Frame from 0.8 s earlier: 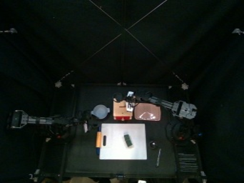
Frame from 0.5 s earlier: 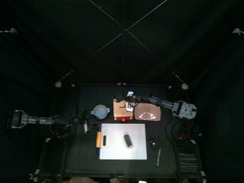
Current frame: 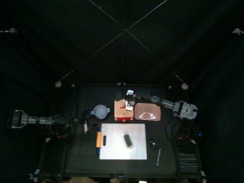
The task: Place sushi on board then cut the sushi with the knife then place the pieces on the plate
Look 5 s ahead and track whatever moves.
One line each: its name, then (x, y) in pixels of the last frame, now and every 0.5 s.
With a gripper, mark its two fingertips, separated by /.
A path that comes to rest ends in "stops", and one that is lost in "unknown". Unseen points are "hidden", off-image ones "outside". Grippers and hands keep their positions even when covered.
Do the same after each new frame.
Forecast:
red knife: (127, 106) (127, 105) (127, 103) (127, 102) (127, 103) (127, 110) (128, 122) (128, 128) (130, 131) (132, 132) (133, 134)
robot's left gripper: (98, 117)/(99, 125) (98, 117)/(99, 125) (98, 117)/(99, 125) (98, 116)/(99, 125) (97, 116)/(99, 124) (97, 116)/(99, 124) (97, 116)/(99, 124) (97, 116)/(98, 124) (98, 116)/(99, 124) (99, 120)/(99, 129) (101, 122)/(101, 130)
robot's right gripper: (127, 108)/(127, 106) (127, 105)/(127, 103) (127, 103)/(127, 101) (126, 101)/(126, 99) (126, 98)/(126, 97) (125, 111)/(125, 109) (128, 122)/(128, 120) (132, 129)/(132, 127) (138, 132)/(138, 131) (139, 135)/(139, 133) (140, 136)/(140, 134)

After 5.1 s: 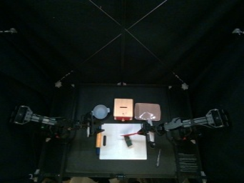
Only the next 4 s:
robot's left gripper: (102, 123)/(102, 131) (103, 123)/(103, 131) (103, 123)/(103, 131) (103, 123)/(103, 131) (105, 124)/(105, 132) (117, 131)/(117, 140) (122, 133)/(121, 142) (123, 131)/(122, 139) (123, 132)/(123, 139)

